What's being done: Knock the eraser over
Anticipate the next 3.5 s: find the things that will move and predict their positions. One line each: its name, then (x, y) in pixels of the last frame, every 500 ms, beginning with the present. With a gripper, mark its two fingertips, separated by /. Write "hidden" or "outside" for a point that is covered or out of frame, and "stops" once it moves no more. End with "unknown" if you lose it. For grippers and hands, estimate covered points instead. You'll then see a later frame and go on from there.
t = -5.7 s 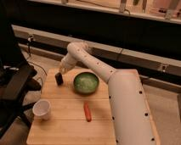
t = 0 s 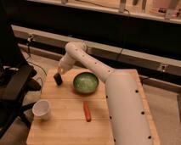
black eraser: (58, 79) (58, 79) (57, 79) (57, 79) (56, 80) (56, 80) (52, 84) (49, 89)
robot's right gripper: (61, 75)/(60, 75) (61, 74)/(60, 74) (60, 74)/(59, 73) (60, 74)/(59, 73) (59, 74)/(58, 73) (56, 76)/(55, 75) (54, 78)/(53, 77) (54, 77)/(54, 76)

